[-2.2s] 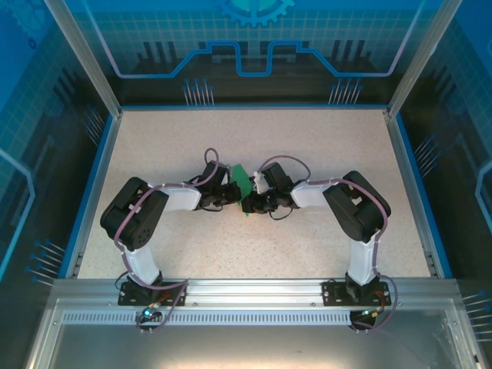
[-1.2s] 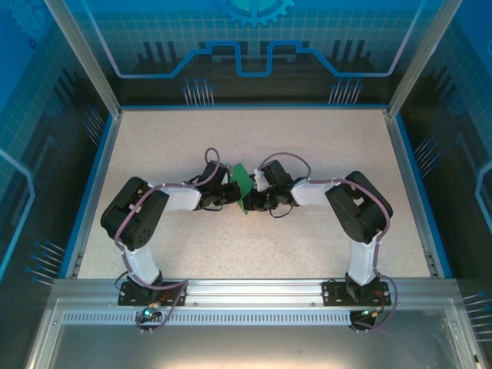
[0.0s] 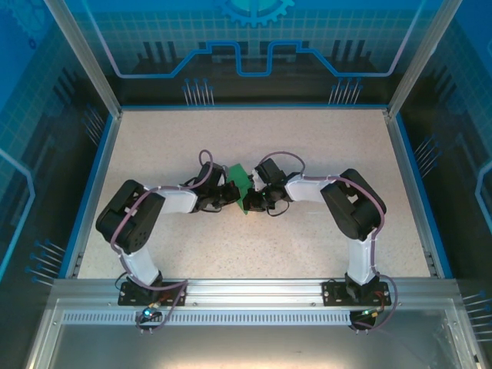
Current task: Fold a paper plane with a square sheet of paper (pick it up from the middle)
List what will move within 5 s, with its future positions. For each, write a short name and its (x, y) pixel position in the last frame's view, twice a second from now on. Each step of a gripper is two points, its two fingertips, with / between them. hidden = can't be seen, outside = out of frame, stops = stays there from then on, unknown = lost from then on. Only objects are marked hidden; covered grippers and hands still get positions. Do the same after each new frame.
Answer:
robot's left gripper: (238, 196)/(238, 196) (238, 197)/(238, 197) (238, 196)/(239, 196) (237, 195)/(238, 195) (242, 209)/(243, 208) stops
robot's right gripper: (244, 209)/(245, 210) (244, 208)/(246, 208) (243, 196)/(244, 196) (246, 197)/(246, 197) (248, 198)/(249, 199) (248, 198)/(249, 198) (245, 188)/(247, 189) (245, 200)/(246, 200) (246, 205)/(246, 205) (249, 199)/(249, 199) (256, 187)/(256, 187)

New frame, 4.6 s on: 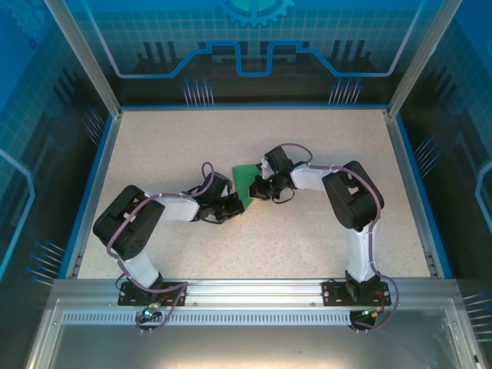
green folded paper: (246, 185) (247, 185) (246, 185) (246, 185) (245, 186) (247, 186) (255, 186) (254, 180) (276, 172) (270, 185) (264, 194)
robot's left gripper: (242, 211)/(242, 211) (242, 211)/(242, 211) (237, 209)/(242, 207) (240, 200)/(245, 198) (237, 200)/(240, 199) (235, 201)/(242, 199) (236, 211)/(250, 210) (235, 207)/(248, 207) (234, 204)/(247, 204) (236, 205)/(249, 205) (249, 212)/(261, 217)
robot's right gripper: (250, 197)/(250, 197) (259, 183)/(259, 183) (266, 182)/(272, 184) (260, 195)/(274, 199) (249, 195)/(256, 198) (251, 196)/(252, 196) (261, 200)/(261, 200) (253, 194)/(253, 194) (273, 182)/(273, 182) (267, 197)/(267, 197) (264, 202)/(265, 202)

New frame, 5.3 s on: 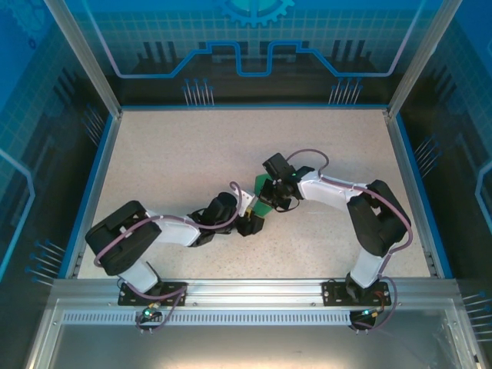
robot's left gripper: (254, 214)/(263, 221) (256, 212)/(264, 218) (259, 211)/(261, 213) (261, 215)/(261, 216) (259, 212)/(259, 212) (258, 210)/(259, 211) (254, 213)/(260, 213) (253, 211)/(262, 210) (259, 211)/(267, 211) (260, 211)/(267, 210) (254, 208)/(261, 206)
robot's right gripper: (264, 202)/(265, 203) (265, 204)/(266, 204) (264, 201)/(269, 205) (274, 192)/(282, 197) (275, 198)/(280, 200) (269, 201)/(273, 203) stops

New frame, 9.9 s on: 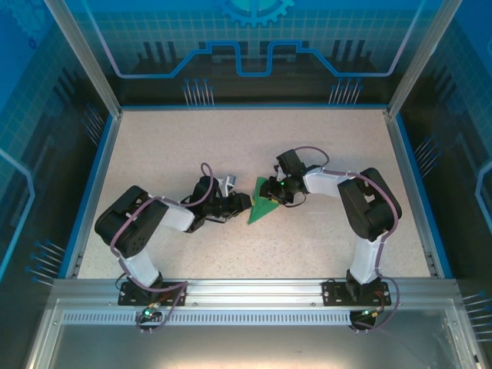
robot's left gripper: (250, 205)/(254, 203) (255, 208)/(259, 206) (256, 210)/(261, 208) (254, 210)/(258, 208) (250, 201)/(255, 199) (253, 205)/(258, 203) (253, 210)/(258, 207) (252, 209)/(257, 207) (252, 206)/(257, 204) (254, 205)/(259, 202) (258, 209)/(263, 206)

